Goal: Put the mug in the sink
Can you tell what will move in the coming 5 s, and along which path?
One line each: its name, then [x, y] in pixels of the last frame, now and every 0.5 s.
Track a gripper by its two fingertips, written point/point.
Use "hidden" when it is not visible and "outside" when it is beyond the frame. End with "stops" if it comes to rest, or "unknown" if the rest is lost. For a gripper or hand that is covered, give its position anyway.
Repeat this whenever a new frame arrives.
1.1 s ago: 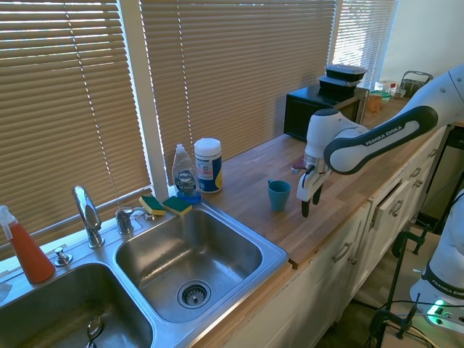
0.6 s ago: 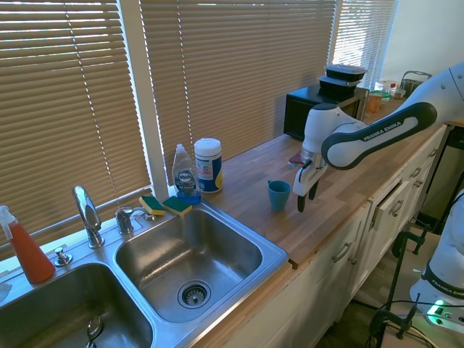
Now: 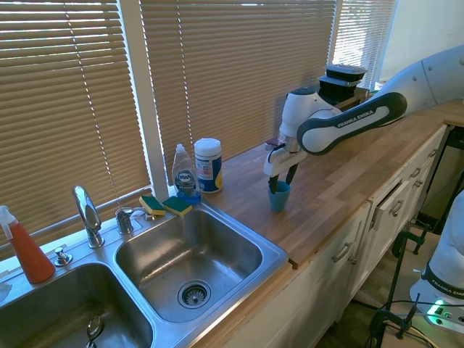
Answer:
teal mug: [278, 196] [278, 196] [277, 196] [273, 198] [264, 196] [256, 193] [246, 193] [223, 210] [203, 242] [197, 261] [196, 269]
gripper: [286, 186]/[272, 195] [275, 199]/[260, 209] [273, 205]/[258, 215] [269, 208]/[260, 214] [265, 212]/[263, 213] [259, 213]/[258, 213] [240, 203]/[240, 203] [216, 221]/[216, 221] [195, 255]/[194, 255] [192, 275]/[192, 276] [193, 283]/[192, 283]

